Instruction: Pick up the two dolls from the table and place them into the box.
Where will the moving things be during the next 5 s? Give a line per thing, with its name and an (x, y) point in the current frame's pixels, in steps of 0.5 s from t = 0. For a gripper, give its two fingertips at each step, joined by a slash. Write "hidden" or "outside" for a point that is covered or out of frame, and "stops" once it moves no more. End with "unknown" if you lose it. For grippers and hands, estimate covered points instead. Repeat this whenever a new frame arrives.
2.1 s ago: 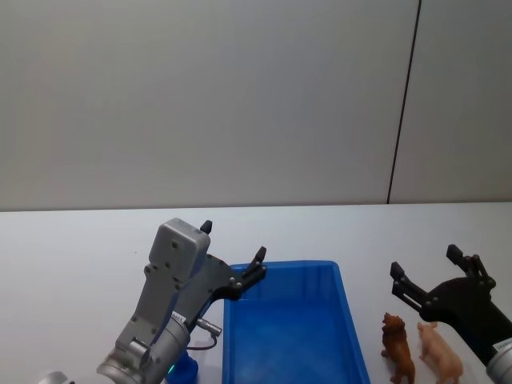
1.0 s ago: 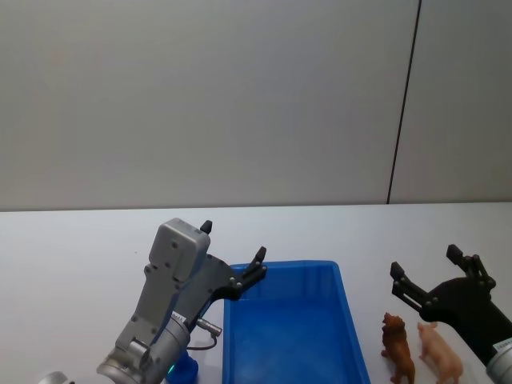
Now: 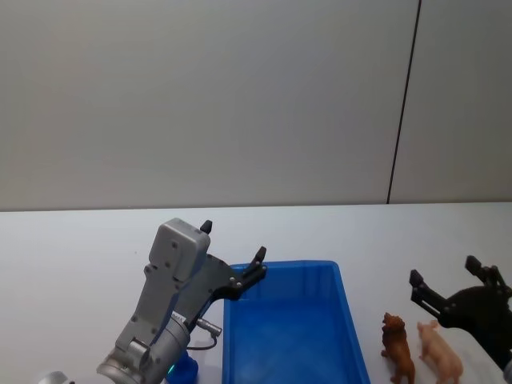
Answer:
pink toy pig: (440, 353) (440, 353) (440, 353) (440, 353) (440, 353) (442, 342) (424, 306) (380, 326) (335, 345) (318, 354) (318, 354)
robot's right gripper: (414, 275)/(468, 261) (430, 300)/(483, 288) (434, 333)/(486, 319) (429, 358)/(479, 343) (431, 367)/(464, 356) (437, 357)/(456, 351) (419, 322)/(438, 315) (364, 302)/(382, 294) (316, 310)/(338, 298) (300, 317)/(342, 294) (330, 312)/(377, 291)

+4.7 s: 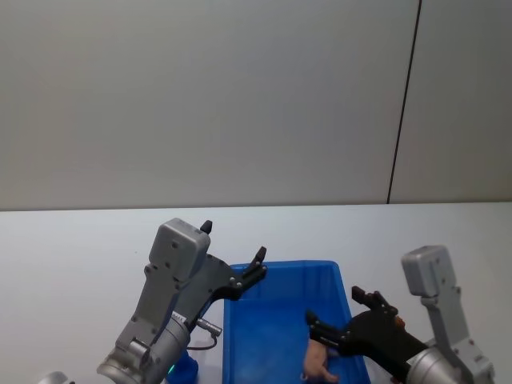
brown toy lion: (398, 348) (398, 348) (398, 348) (398, 348) (398, 348) (393, 337) (382, 294) (339, 277) (306, 302) (280, 328) (280, 328)
robot's right gripper: (308, 315)/(352, 292) (349, 312)/(397, 292) (385, 329)/(436, 313) (386, 358)/(436, 342) (383, 371)/(414, 360) (388, 357)/(402, 353) (377, 315)/(392, 309) (334, 295)/(347, 289) (303, 296)/(333, 281) (327, 289)/(376, 270) (375, 287)/(428, 274)

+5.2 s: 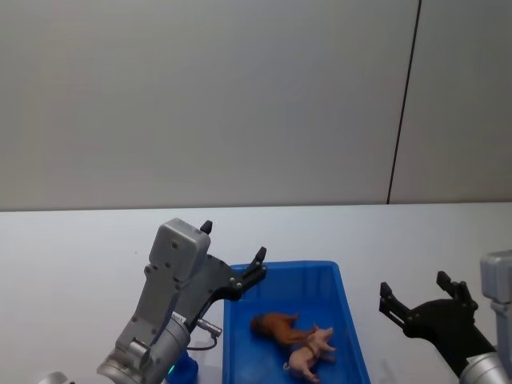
round blue toy: (181, 368) (181, 368) (181, 368) (181, 368) (181, 368) (179, 367) (177, 365) (177, 354) (192, 310) (233, 277) (253, 336)
robot's left gripper: (211, 226)/(262, 251) (191, 238)/(243, 260) (165, 261)/(218, 278) (157, 284)/(209, 300) (157, 309)/(206, 326) (158, 328)/(206, 344) (167, 344)/(196, 354) (172, 342)/(185, 346) (183, 295)/(194, 298) (233, 254)/(241, 259) (295, 234)/(322, 251)
robot's right gripper: (385, 287)/(439, 276) (396, 288)/(451, 278) (399, 288)/(454, 279) stops

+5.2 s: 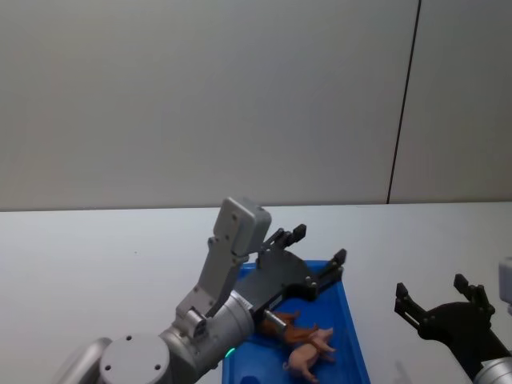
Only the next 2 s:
round blue toy: (250, 382) (263, 369) (270, 368) stops
robot's left gripper: (308, 230)/(343, 253) (320, 224)/(368, 256) (326, 223)/(374, 256) stops

